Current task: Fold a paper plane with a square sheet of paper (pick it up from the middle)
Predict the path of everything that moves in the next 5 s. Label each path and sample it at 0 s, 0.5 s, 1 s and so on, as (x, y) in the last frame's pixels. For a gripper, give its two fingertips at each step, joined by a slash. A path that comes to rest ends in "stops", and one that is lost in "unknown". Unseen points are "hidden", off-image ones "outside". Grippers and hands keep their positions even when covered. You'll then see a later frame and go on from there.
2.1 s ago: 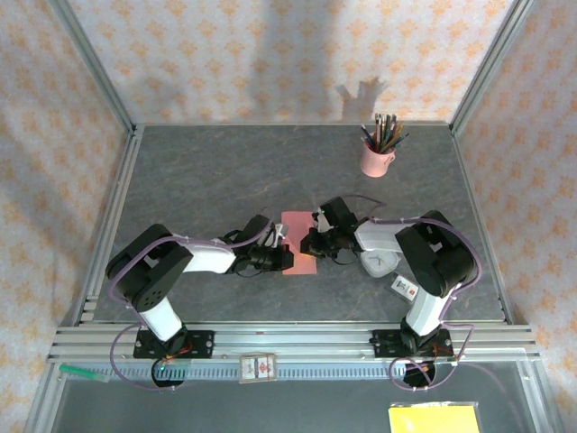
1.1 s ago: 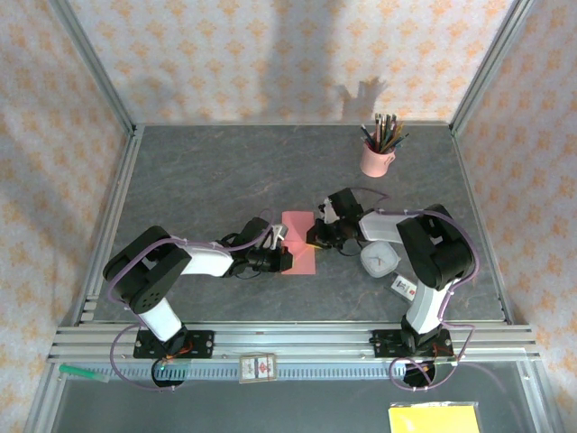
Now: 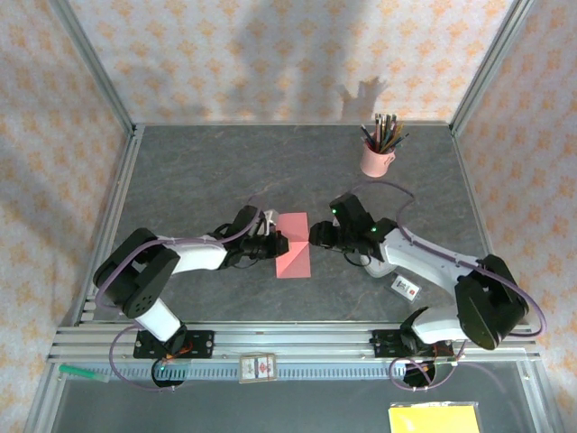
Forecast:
robot's right gripper: (313, 237)/(326, 240) (300, 260)/(314, 263) (297, 268)/(311, 272) (297, 268)/(310, 272) (292, 265)/(304, 268) (292, 266)/(304, 270) (293, 256)/(304, 261) (294, 253)/(305, 258) (298, 257)/(307, 262) (299, 263)/(304, 266) (305, 265)/(305, 265)

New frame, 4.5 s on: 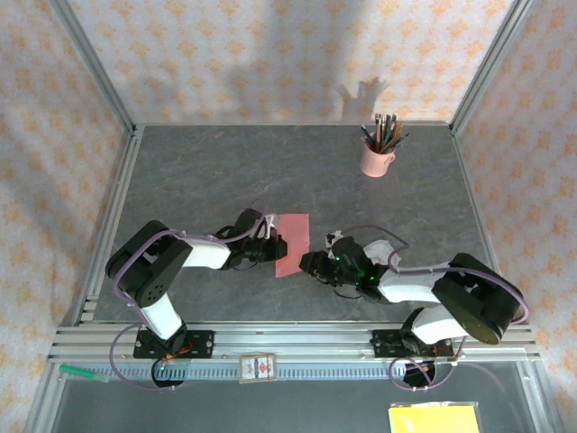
pink paper sheet: (292, 244) (291, 244) (298, 241) (307, 238) (311, 247) (307, 250) (303, 252) (298, 256) (293, 258) stops
robot's left gripper: (287, 250)/(288, 250) (287, 250)/(289, 250) (284, 215)/(290, 213) (255, 219)/(261, 216) (253, 225)/(260, 221) (282, 228)/(285, 226) (296, 228)/(298, 227) (291, 233)/(293, 232) (287, 246)/(289, 245) stops
robot's right gripper: (299, 263)/(304, 266) (305, 265)/(305, 265) (310, 238)/(310, 238) (303, 254)/(303, 254) (305, 269)/(305, 269) (298, 275)/(298, 275) (293, 278)/(293, 278) (289, 285)/(289, 285) (286, 283)/(287, 283) (286, 281)/(287, 280) (290, 272)/(290, 272)

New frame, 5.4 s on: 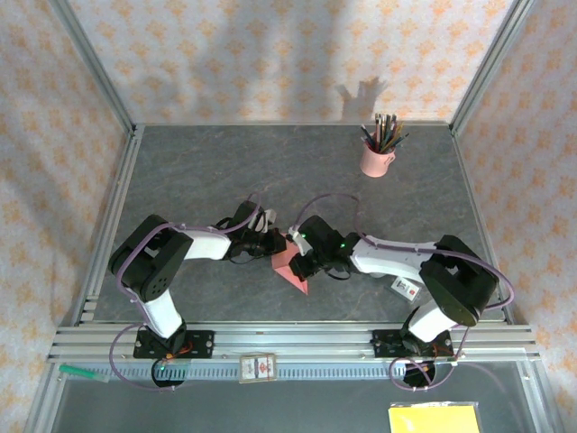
robot's left gripper: (285, 247)/(286, 246) (285, 247)/(287, 246) (285, 246)/(287, 246) (285, 246)/(287, 246) (285, 246)/(287, 246) (285, 246)/(287, 246) (285, 244)/(288, 243) (287, 236)/(287, 236) (295, 256)/(295, 256) (292, 260)/(292, 260) (288, 264)/(288, 264)

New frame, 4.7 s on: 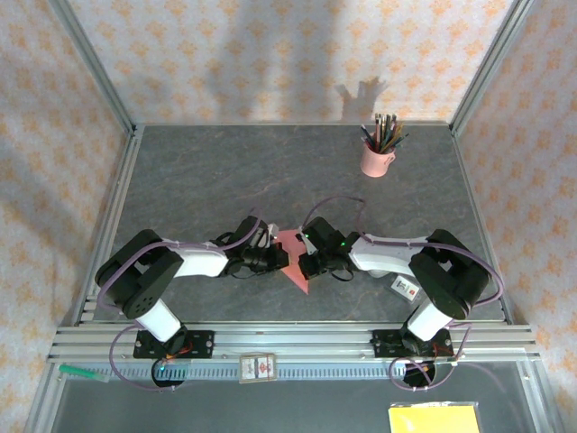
robot's left gripper: (290, 263)/(290, 263) (287, 265)/(287, 264) (293, 248)/(294, 248) (293, 245)/(293, 245) (293, 245)/(293, 245) (293, 245)/(293, 245) (293, 245)/(294, 244) (293, 245)/(294, 244) (293, 245)/(294, 245) (278, 226)/(280, 226) (285, 264)/(285, 263)
robot's right gripper: (304, 268)/(304, 268) (303, 268)/(303, 268) (303, 268)/(303, 268) (302, 268)/(302, 268) (301, 266)/(301, 266) (303, 267)/(303, 267) (303, 267)/(303, 267) (301, 265)/(301, 265) (302, 267)/(302, 267) (302, 265)/(302, 265) (297, 257)/(297, 257)

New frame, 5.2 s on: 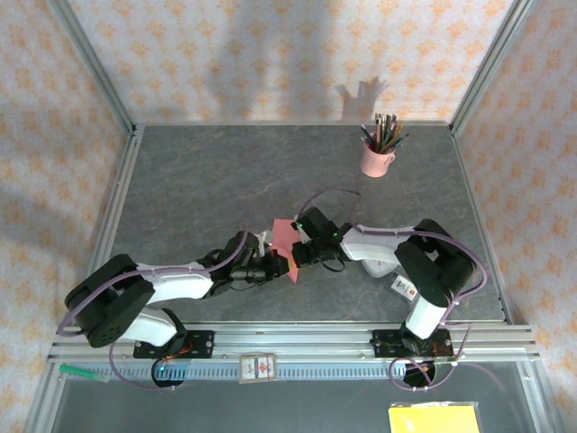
robot's left gripper: (291, 267)/(292, 267) (296, 271)/(296, 271) (297, 276)/(297, 276) (298, 279)/(298, 279) (297, 273)/(298, 273) (294, 271)/(294, 271) (289, 268)/(290, 268) (287, 264)/(287, 264) (287, 258)/(287, 258) stops

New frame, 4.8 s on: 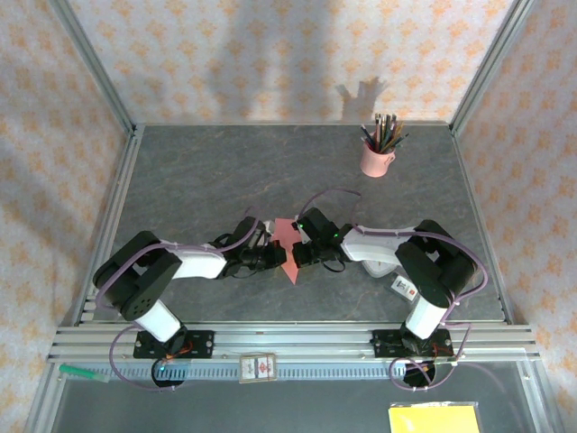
robot's left gripper: (287, 257)/(287, 257) (286, 259)/(286, 258) (286, 259)/(286, 258) (286, 258)/(286, 258) (286, 258)/(287, 258) (286, 258)/(287, 258) (286, 258)/(287, 258) (285, 257)/(286, 257) (279, 250)/(279, 250) (264, 232)/(265, 231) (255, 230)/(259, 228)
robot's right gripper: (297, 257)/(297, 257) (297, 256)/(298, 256) (298, 255)/(301, 254) (300, 253)/(301, 253) (291, 272)/(292, 272) (291, 278)/(292, 278) (292, 278)/(292, 278) (293, 278)/(293, 278) (293, 277)/(293, 277) (293, 278)/(293, 278) (300, 272)/(302, 271)

